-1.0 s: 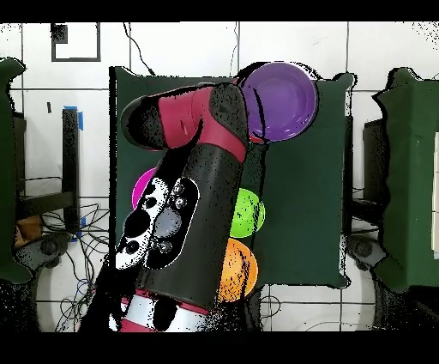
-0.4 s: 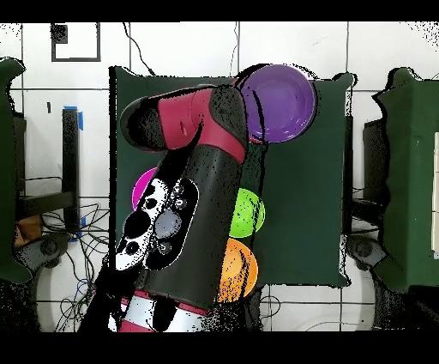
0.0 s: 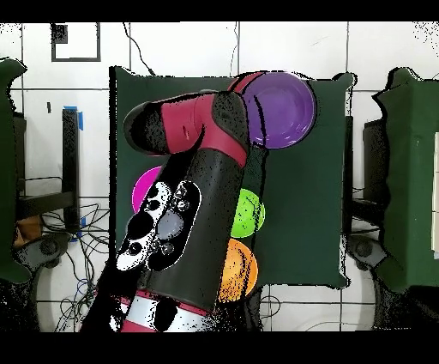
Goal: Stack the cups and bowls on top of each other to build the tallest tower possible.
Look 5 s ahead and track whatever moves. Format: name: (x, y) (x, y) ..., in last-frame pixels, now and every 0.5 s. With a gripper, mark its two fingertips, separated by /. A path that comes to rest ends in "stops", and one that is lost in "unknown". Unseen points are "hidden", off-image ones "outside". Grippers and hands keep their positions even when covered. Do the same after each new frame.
purple bowl: (276, 110) (276, 112) (271, 111) (261, 109) (262, 107) (264, 105) (266, 102) stops
gripper: (243, 121)/(243, 121) (242, 123)/(242, 123) (238, 123)/(238, 123) (230, 122)/(230, 122) (230, 120)/(230, 120) (231, 119)/(231, 119) (233, 115)/(233, 115) (234, 112)/(234, 112) (234, 112)/(234, 112) (234, 112)/(234, 112) (232, 113)/(240, 110)

